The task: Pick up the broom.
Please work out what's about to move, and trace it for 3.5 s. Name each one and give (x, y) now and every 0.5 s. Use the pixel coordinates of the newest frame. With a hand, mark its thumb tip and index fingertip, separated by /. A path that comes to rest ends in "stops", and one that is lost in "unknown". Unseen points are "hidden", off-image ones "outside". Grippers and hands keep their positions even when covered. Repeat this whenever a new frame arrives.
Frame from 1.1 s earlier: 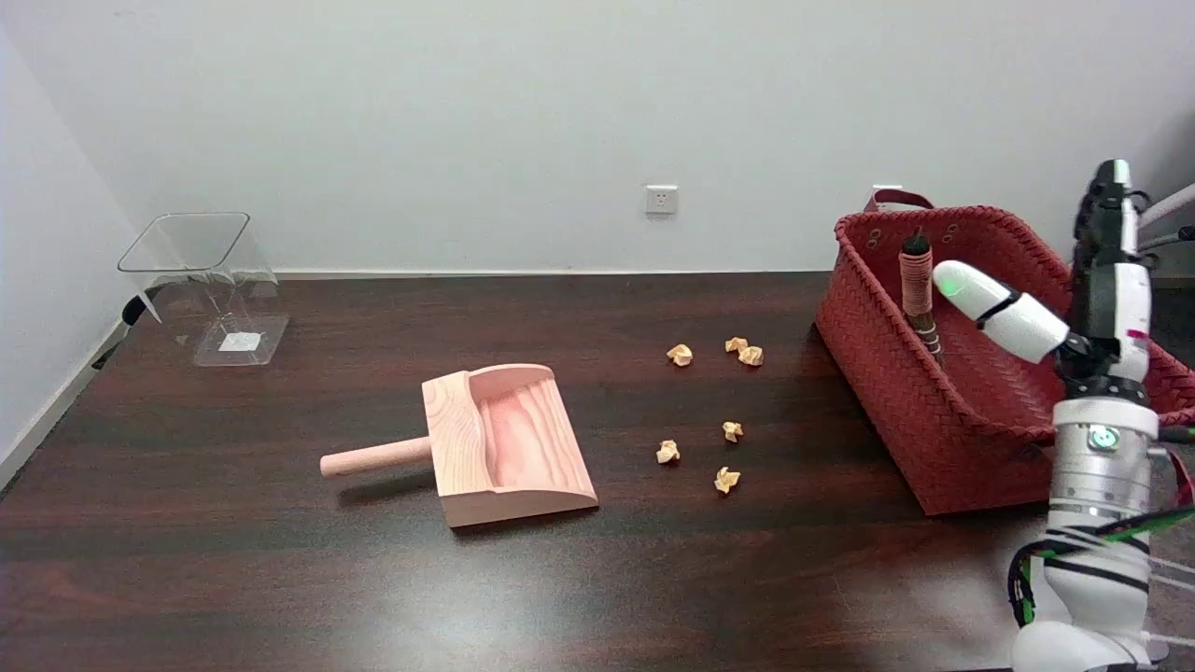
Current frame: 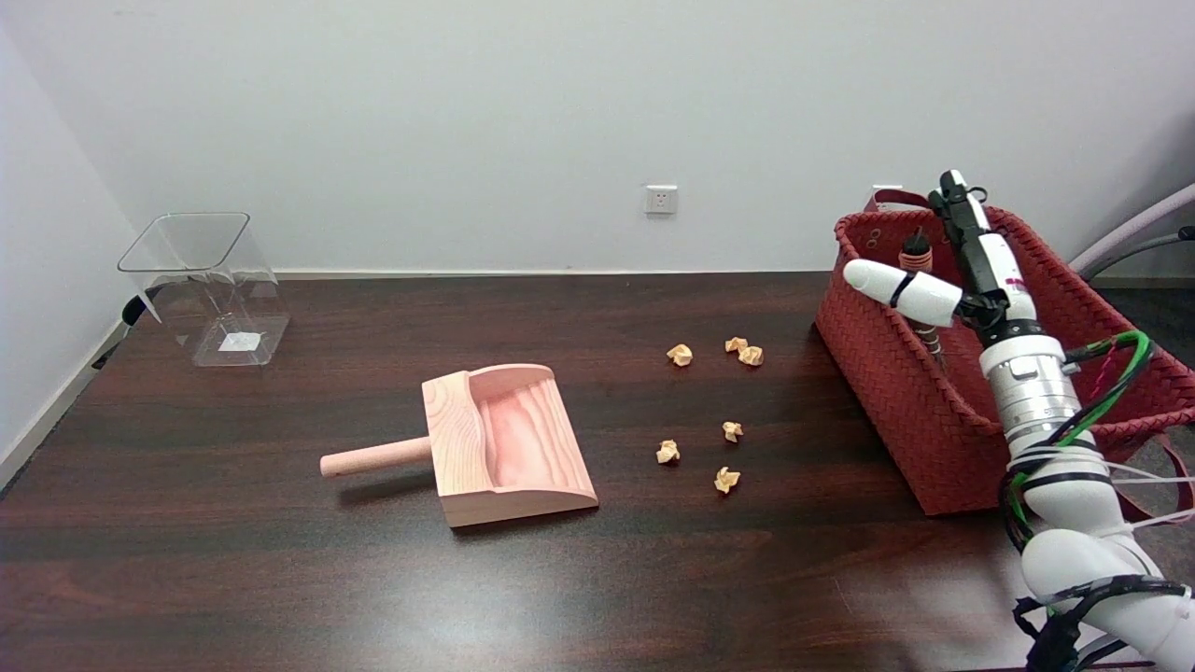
small broom with pink handle and brown bristles: (926, 343) (926, 343) (943, 341) (960, 339) (974, 333) (978, 299) (977, 237) (927, 155)
white five-fingered robot hand: (848, 271)/(950, 174) (844, 274)/(879, 194) (861, 262)/(898, 210) (879, 250)/(917, 226) (896, 233)/(934, 233) (908, 188)/(942, 193) (900, 108)/(939, 110) (832, 27)/(874, 26)

